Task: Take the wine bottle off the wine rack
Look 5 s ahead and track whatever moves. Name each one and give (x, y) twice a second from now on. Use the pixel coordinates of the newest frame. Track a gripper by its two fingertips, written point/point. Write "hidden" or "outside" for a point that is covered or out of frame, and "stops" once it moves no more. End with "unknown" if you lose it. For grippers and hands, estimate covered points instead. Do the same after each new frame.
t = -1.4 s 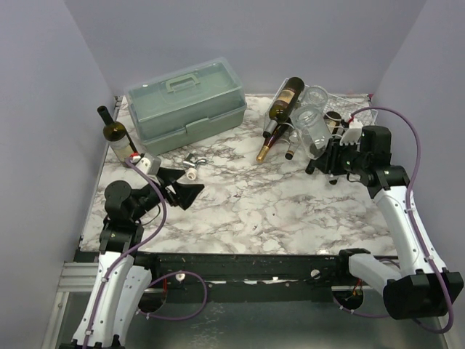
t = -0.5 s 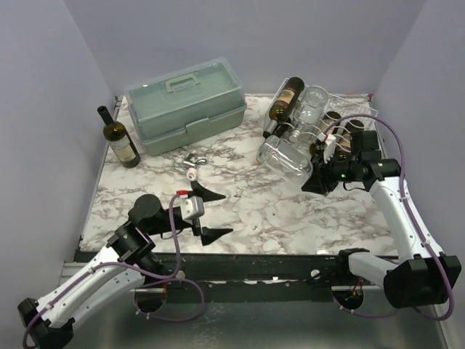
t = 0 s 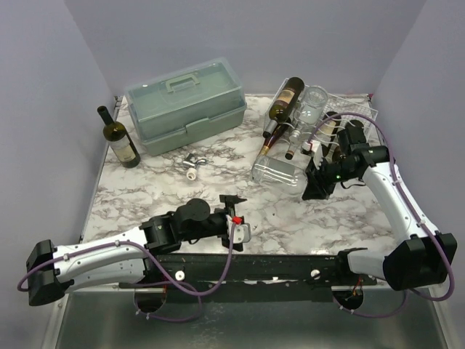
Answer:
round clear glass bottle: (283, 175) (278, 186) (273, 196) (270, 200) (268, 196) stops
robot's left gripper: (246, 200)/(249, 231) (247, 196)/(253, 226) (224, 197)/(239, 225) (203, 197)/(223, 216) (191, 199)/(210, 214) (191, 200)/(210, 215) (192, 202)/(210, 216) (192, 203)/(211, 216) (193, 202)/(212, 216) (207, 201)/(227, 215) (226, 191)/(248, 206)
robot's right gripper: (303, 196)/(306, 190) (315, 196)/(317, 188) (310, 196)/(308, 187) (305, 191)/(301, 182) (299, 186)/(293, 178) (294, 184)/(288, 176) (290, 184)/(279, 168) (279, 191)/(266, 167) (264, 188)/(255, 157) (278, 168)/(283, 134) (301, 156)/(324, 142)

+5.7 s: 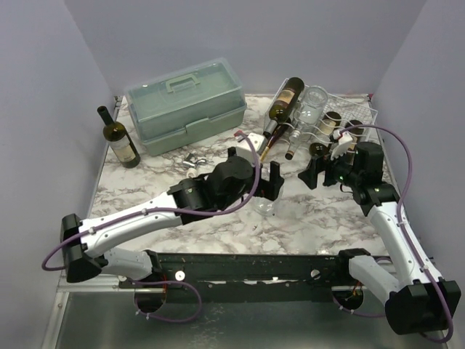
round clear glass bottle: (268, 194) (268, 194) (268, 194) (268, 194) (264, 191) (227, 189) (191, 187) (157, 184) (138, 180) (118, 177) (110, 175)
robot's left gripper: (255, 168)/(282, 179) (270, 164)/(293, 180) (265, 166)/(284, 179) (268, 168)/(278, 175) (267, 168)/(275, 173) (224, 163)/(233, 167) (180, 165)/(189, 166) (141, 164)/(151, 162) (105, 160)/(114, 155) (94, 160)/(102, 154) (87, 158)/(99, 148)
robot's right gripper: (299, 174)/(319, 166) (302, 171)/(323, 161) (303, 170)/(324, 161) stops

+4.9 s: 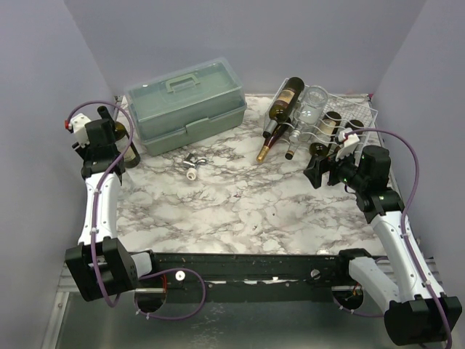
robot's left gripper: (91, 160)/(100, 153) (74, 155)/(96, 135) (90, 161)/(113, 141) (145, 163)/(169, 160) (163, 175)/(185, 179) stops
robot's right gripper: (305, 170)/(327, 160) (305, 170)/(327, 160) (306, 171)/(327, 160) (304, 174)/(324, 162) (301, 170)/(320, 157) (296, 135)/(316, 127) (287, 127)/(313, 128) (289, 125)/(313, 130) (289, 121)/(310, 128) (290, 127)/(305, 133) (294, 129)/(302, 132)

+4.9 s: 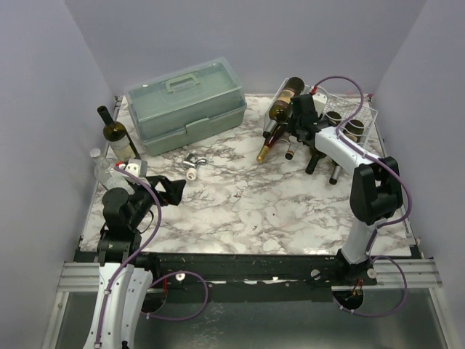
clear bottle with silver cap: (309, 111) (309, 111) (311, 112) (315, 111) (315, 111) (295, 127) (275, 144) (272, 164) (274, 185) (267, 201) (259, 202)
robot's left gripper: (161, 176)/(184, 179) (161, 176)/(184, 179) (161, 176)/(184, 180) (161, 176)/(184, 180) (161, 176)/(185, 180) (161, 177)/(185, 180) (164, 177)/(187, 180) (180, 176)/(198, 187) (182, 177)/(200, 188) (180, 176)/(198, 187) (178, 175)/(197, 186)
robot's right gripper: (292, 128)/(303, 133) (296, 129)/(304, 132) (300, 134)/(308, 137) (306, 136)/(314, 139) (308, 136)/(317, 137) (293, 155)/(301, 152) (287, 166)/(292, 161) (296, 174)/(298, 166) (309, 174)/(305, 165) (292, 182)/(284, 177) (276, 178)/(268, 176)

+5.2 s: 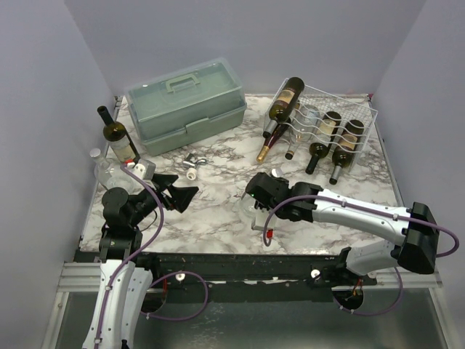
robot's left gripper: (178, 175)/(197, 186) (178, 175)/(197, 186) (178, 175)/(197, 187) (181, 177)/(199, 188) (186, 179)/(202, 189) (199, 185)/(214, 197) (206, 185)/(222, 196) (220, 177)/(246, 179) (243, 170)/(272, 174) (247, 175)/(265, 177) (245, 179)/(258, 180)
robot's right gripper: (272, 176)/(264, 174) (262, 175)/(249, 173) (262, 176)/(235, 174) (272, 177)/(249, 167) (274, 182)/(273, 153) (287, 149)/(313, 134) (285, 161)/(308, 158) (294, 165)/(317, 162) (302, 161)/(325, 159) (305, 159)/(328, 158) (307, 158)/(330, 157)

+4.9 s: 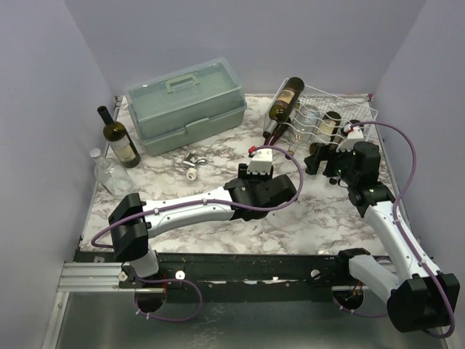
clear bottle with silver cap: hidden hidden hidden hidden (158, 172) (151, 163) stops
robot's left gripper: (244, 179)/(258, 180) (246, 178)/(256, 179) (209, 175)/(219, 176) (166, 166)/(176, 166) (146, 155)/(155, 153) (138, 141)/(147, 138) (137, 142)/(145, 139) (123, 134)/(144, 125) (130, 135)/(158, 129) (169, 156)/(192, 159) (171, 161)/(193, 165)
robot's right gripper: (306, 159)/(330, 157) (307, 158)/(331, 157) (308, 158)/(332, 157) (309, 158)/(332, 157) (309, 159)/(333, 158) (309, 159)/(333, 157) (309, 159)/(333, 157) (310, 158)/(333, 157) (307, 161)/(330, 157) (297, 172)/(316, 160) (286, 151)/(302, 140)

